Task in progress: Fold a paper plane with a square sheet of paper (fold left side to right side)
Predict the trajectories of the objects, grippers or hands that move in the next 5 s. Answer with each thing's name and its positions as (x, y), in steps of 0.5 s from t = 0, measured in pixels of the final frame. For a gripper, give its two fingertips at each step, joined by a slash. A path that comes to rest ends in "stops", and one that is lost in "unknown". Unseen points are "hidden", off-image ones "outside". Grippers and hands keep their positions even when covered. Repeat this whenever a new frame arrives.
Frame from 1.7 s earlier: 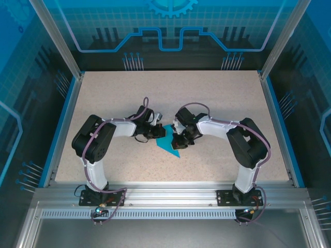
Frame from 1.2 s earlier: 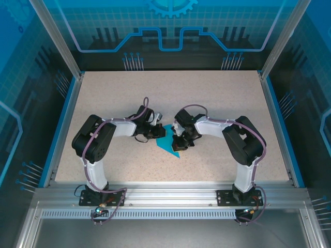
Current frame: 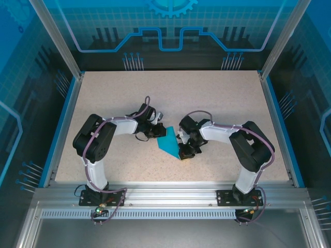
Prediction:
folded blue paper: (169, 142) (169, 142) (170, 142) (170, 141) (172, 125) (176, 105) (178, 106) (181, 108) (189, 108) (189, 117) (188, 130)
robot's left gripper: (165, 135)/(166, 135) (157, 119)/(163, 118) (156, 131)/(161, 129) (165, 132)/(168, 131) (172, 113)/(172, 113) (174, 89)/(174, 89) (176, 90)/(176, 90) (173, 96)/(177, 94) (151, 97)/(161, 96) (129, 94)/(144, 92) (130, 98)/(145, 96)
robot's right gripper: (182, 159)/(182, 159) (180, 140)/(183, 140) (181, 133)/(189, 133) (186, 128)/(195, 129) (189, 124)/(199, 128) (184, 126)/(190, 130) (182, 115)/(184, 117) (186, 115)/(186, 116) (192, 116)/(194, 116) (196, 122)/(197, 121) (186, 140)/(190, 134)

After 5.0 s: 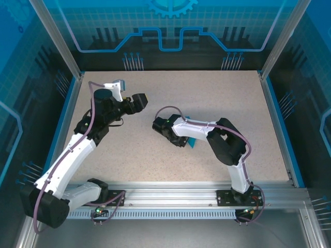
folded blue paper: (188, 130) (187, 131) (187, 131) (186, 132) (184, 133) (182, 135) (182, 136) (182, 138) (181, 138) (180, 134) (178, 132)
robot's left gripper: (130, 99)/(145, 96) (146, 109)/(157, 104) (170, 124)/(180, 120) (176, 125)/(182, 123) (179, 123)/(179, 123) (176, 125)/(176, 125) (176, 127)/(176, 127) (176, 128)/(176, 128) (170, 127)/(174, 127) (177, 140)/(183, 145) (175, 146)/(182, 153)
robot's right gripper: (186, 140)/(189, 134) (183, 134)/(195, 128) (192, 127)/(206, 127) (194, 126)/(208, 127) (194, 126)/(207, 128) (190, 125)/(198, 126) (188, 127)/(191, 128) (190, 128)/(191, 128) (192, 129)/(192, 129) (191, 123)/(191, 123) (186, 123)/(186, 123)

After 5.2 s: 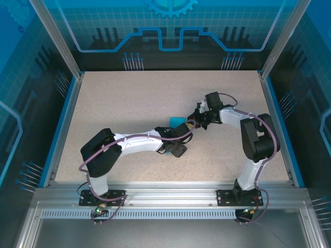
folded blue paper: (177, 131) (177, 133) (177, 134) (179, 134) (181, 134) stops
robot's left gripper: (173, 143)/(180, 150) (171, 144)/(175, 147) (174, 146)/(175, 147) (177, 144)/(178, 144) (181, 142)/(182, 143) (182, 146)/(183, 146) (182, 146)/(184, 147) (182, 147)/(184, 147) (179, 143)/(184, 143) (177, 135)/(181, 135) (179, 134)/(183, 133)
robot's right gripper: (186, 124)/(186, 124) (185, 125)/(185, 125) (186, 126)/(186, 126) (198, 120)/(206, 124) (194, 134)/(201, 137) (190, 133)/(197, 136) (187, 133)/(192, 136) (185, 132)/(190, 135) stops

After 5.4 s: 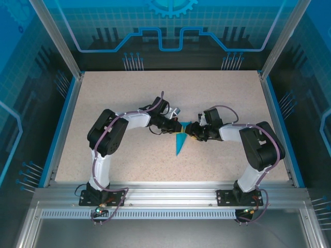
robot's right gripper: (185, 132)/(190, 135) (187, 120)/(193, 125) (185, 118)/(191, 123) (182, 118)/(188, 123) (181, 119)/(188, 124) (181, 120)/(188, 125) (180, 120)/(188, 124) (182, 117)/(188, 121) (183, 123)/(183, 123) (183, 127)/(183, 127) (184, 129)/(184, 129)

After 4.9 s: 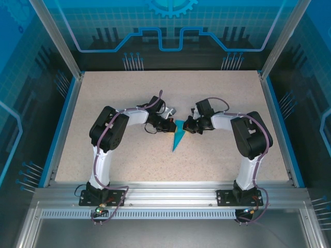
robot's left gripper: (176, 132)/(176, 132) (174, 129)/(176, 129) (180, 134)/(182, 134) (180, 141)/(182, 141) (179, 144)/(181, 144) (178, 145)/(178, 145) stops
robot's right gripper: (183, 129)/(183, 129) (184, 130)/(184, 130) (184, 130)/(184, 130) (184, 130)/(184, 130) (184, 130)/(184, 130) (184, 130)/(184, 130) (184, 126)/(184, 126) (179, 134)/(179, 134) (179, 136)/(179, 136) (181, 132)/(181, 132) (184, 129)/(184, 129)

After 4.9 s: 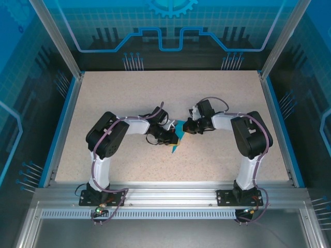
robot's right gripper: (183, 130)/(183, 130) (187, 126)/(187, 126) (190, 122)/(190, 122) (195, 117)/(195, 117) (189, 121)/(189, 121) (179, 132)/(179, 132) stops

